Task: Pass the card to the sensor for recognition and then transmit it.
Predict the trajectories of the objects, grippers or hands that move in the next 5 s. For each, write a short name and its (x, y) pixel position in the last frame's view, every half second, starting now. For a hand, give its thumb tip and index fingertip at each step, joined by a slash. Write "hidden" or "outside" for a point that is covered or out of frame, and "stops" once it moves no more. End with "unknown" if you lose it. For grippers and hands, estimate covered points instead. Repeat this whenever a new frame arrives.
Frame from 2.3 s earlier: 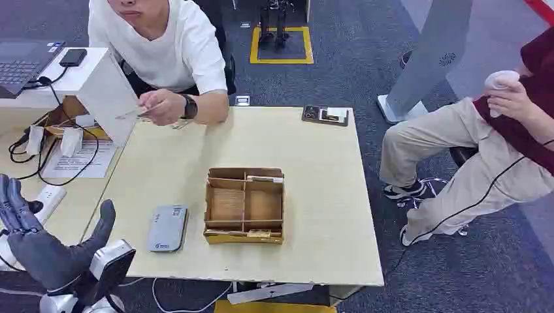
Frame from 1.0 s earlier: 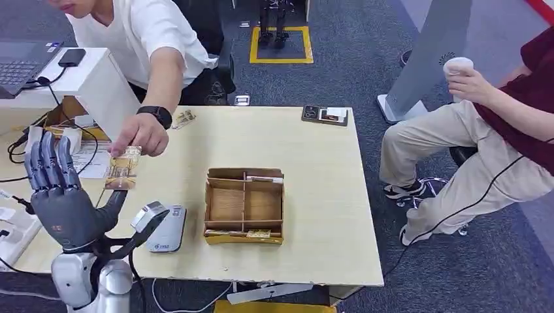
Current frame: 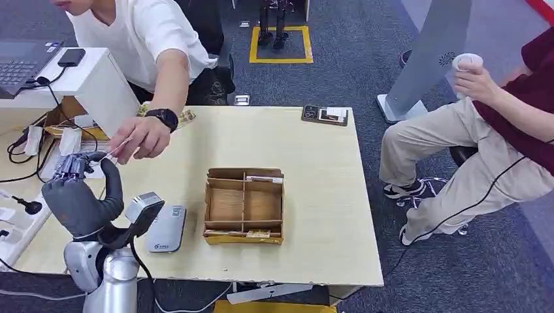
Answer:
yellow printed card: (113, 152) (103, 156) (98, 159) (97, 163) (96, 180) (107, 198) (122, 212) (132, 221) (145, 230) (157, 234) (157, 231)
gray card reader: (167, 228) (167, 228) (167, 228) (167, 228) (167, 228) (167, 228) (162, 227) (156, 226) stops
white handheld controller: (467, 70) (472, 91) (475, 112) (474, 132) (467, 142) (463, 148) (460, 151) (455, 153) (452, 154) (452, 154) (463, 142)
robot hand: (106, 160)/(102, 156) (101, 160)/(97, 155) (98, 160)/(94, 155) (97, 165)/(93, 160) (95, 184)/(92, 179) (106, 203)/(103, 197) (121, 217)/(118, 210) (130, 225)/(128, 218) (144, 233)/(142, 226) (159, 238)/(156, 230) (160, 237)/(157, 228)
human hand on the left: (111, 145)/(113, 156) (176, 141)/(181, 146) (215, 139)/(221, 141) (215, 139)/(221, 142) (214, 141)/(220, 144) (184, 168)/(189, 177) (155, 190)/(157, 203) (155, 183)/(158, 199) (160, 177)/(167, 197) (163, 176)/(168, 194) (173, 164)/(178, 180)
human hand on the right: (460, 65)/(455, 74) (463, 87)/(460, 95) (466, 110)/(463, 117) (466, 130)/(461, 136) (461, 139)/(458, 147) (458, 144)/(454, 153) (455, 147)/(450, 155) (451, 149)/(446, 156) (448, 150)/(443, 157) (448, 151)/(442, 157) (458, 137)/(452, 143)

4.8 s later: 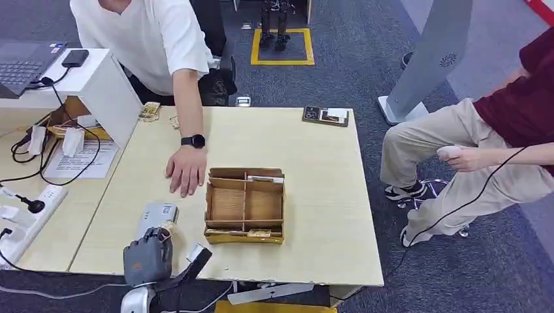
yellow printed card: (162, 233) (150, 228) (86, 209) (75, 197) (97, 176) (111, 159) (145, 137) (183, 117) stops
white handheld controller: (452, 154) (479, 124) (487, 100) (487, 76) (479, 70) (484, 67) (498, 69) (520, 76) (529, 81) (519, 85) (508, 89)
robot hand: (166, 240)/(163, 230) (152, 232)/(148, 225) (84, 218)/(72, 216) (74, 205)/(58, 205) (95, 183)/(80, 183) (118, 172)/(93, 169) (137, 166)/(86, 155) (153, 173)/(71, 149) (174, 191)/(98, 159) (198, 213)/(138, 174) (223, 234)/(179, 190)
human hand on the left: (167, 176)/(171, 192) (181, 145)/(187, 162) (180, 136)/(184, 149) (133, 126)/(135, 141) (110, 141)/(120, 155) (120, 138)/(126, 151) (155, 122)/(156, 132) (190, 108)/(194, 114) (187, 114)/(193, 119) (179, 116)/(184, 121) (172, 118)/(176, 123)
human hand on the right: (448, 150)/(442, 156) (475, 117)/(467, 123) (486, 94)/(473, 100) (482, 72)/(472, 75) (477, 64)/(466, 67) (490, 59)/(471, 64) (509, 60)/(485, 65) (529, 68)/(507, 71) (533, 73)/(515, 76) (518, 75)/(506, 81) (503, 77)/(496, 86)

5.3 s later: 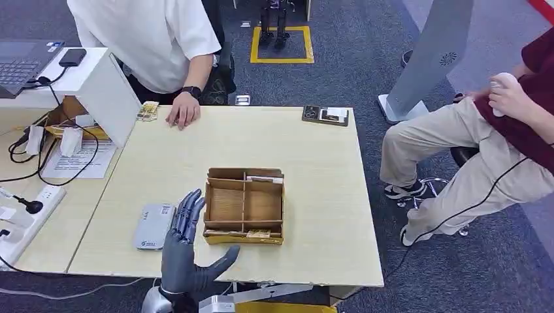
yellow printed card: (258, 234) (258, 234) (258, 234) (258, 234) (258, 234) (258, 234) (258, 234) (258, 234) (266, 256) (267, 279) (267, 302)
white handheld controller: (502, 92) (495, 96) (488, 101) (481, 105) (479, 110) (480, 112) (484, 107) (485, 106) (493, 100) (492, 91) (490, 82)
robot hand: (237, 247)/(203, 200) (236, 248)/(214, 203) (234, 248)/(225, 205) (233, 248)/(236, 208) (225, 247)/(230, 208) (217, 249)/(219, 208) (210, 237)/(209, 228) (213, 235)/(214, 227) (215, 232)/(216, 226) (212, 231)/(207, 213) (210, 231)/(197, 201)
human hand on the right: (494, 79)/(490, 89) (486, 85)/(484, 95) (477, 91)/(478, 101) (468, 97)/(473, 106) (464, 102)/(469, 111) (467, 105)/(471, 113) (473, 100)/(475, 108) (474, 99)/(474, 107) (481, 92)/(480, 102) (482, 81)/(480, 91) (483, 70)/(479, 80)

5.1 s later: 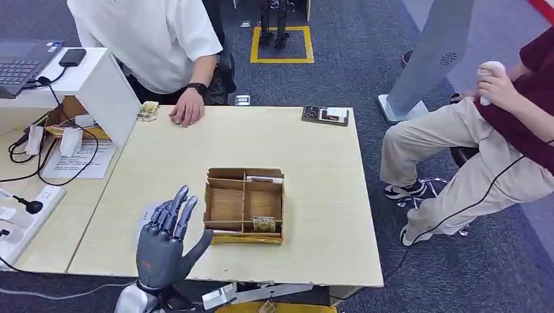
divided cardboard box: (244, 206) (244, 206) (244, 208) (243, 211) (243, 214) (244, 215) (244, 216) (244, 216) (243, 220) stops
yellow printed card: (263, 180) (263, 180) (263, 182) (263, 187) (265, 190) (265, 192) (263, 195) (261, 197) (259, 201) (247, 189) (218, 171)
white handheld controller: (490, 80) (477, 68) (466, 64) (459, 65) (457, 68) (452, 72) (452, 72) (453, 72) (454, 69) (457, 54) (442, 58)
robot hand: (209, 231)/(195, 198) (213, 228)/(202, 191) (231, 215)/(221, 172) (260, 200)/(255, 155) (273, 211)/(282, 169) (271, 214)/(283, 176) (266, 209)/(273, 185) (260, 205)/(264, 195) (264, 208)/(271, 201) (257, 196)/(255, 187) (216, 175)/(214, 167)
human hand on the left: (171, 115)/(177, 122) (187, 119)/(195, 127) (218, 142)/(231, 148) (226, 174)/(245, 177) (222, 177)/(243, 182) (222, 177)/(244, 183) (222, 177)/(245, 183) (222, 177)/(246, 184) (222, 179)/(254, 186) (219, 156)/(241, 176) (220, 149)/(227, 156)
human hand on the right: (483, 67)/(479, 78) (470, 55)/(466, 64) (461, 51)/(456, 59) (455, 52)/(450, 59) (454, 56)/(449, 63) (448, 60)/(443, 67) (448, 59)/(444, 67) (449, 59)/(444, 67) (451, 55)/(446, 63) (450, 45)/(447, 51) (450, 48)/(428, 59)

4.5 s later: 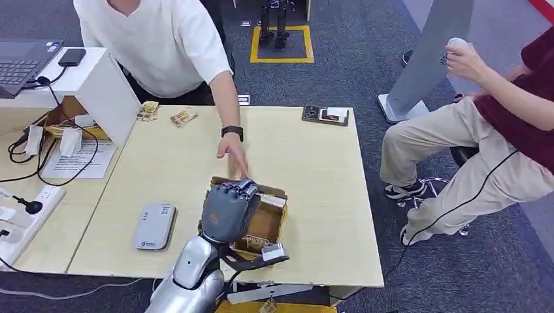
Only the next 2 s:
yellow printed card: (247, 189) (218, 171) (179, 155) (170, 153) (181, 125)
white handheld controller: (457, 54) (442, 58) (429, 67) (437, 67) (473, 64)
robot hand: (257, 196)/(255, 187) (216, 175)/(214, 167) (179, 160)/(166, 152) (170, 163)/(151, 154) (175, 157)/(130, 147)
human hand on the left: (219, 156)/(241, 176) (220, 149)/(227, 156) (196, 142)/(197, 155) (184, 143)/(182, 149) (190, 116)/(191, 122)
human hand on the right: (450, 45)/(447, 51) (450, 48)/(428, 59) (435, 56)/(415, 68) (445, 55)/(422, 67) (487, 51)/(457, 59)

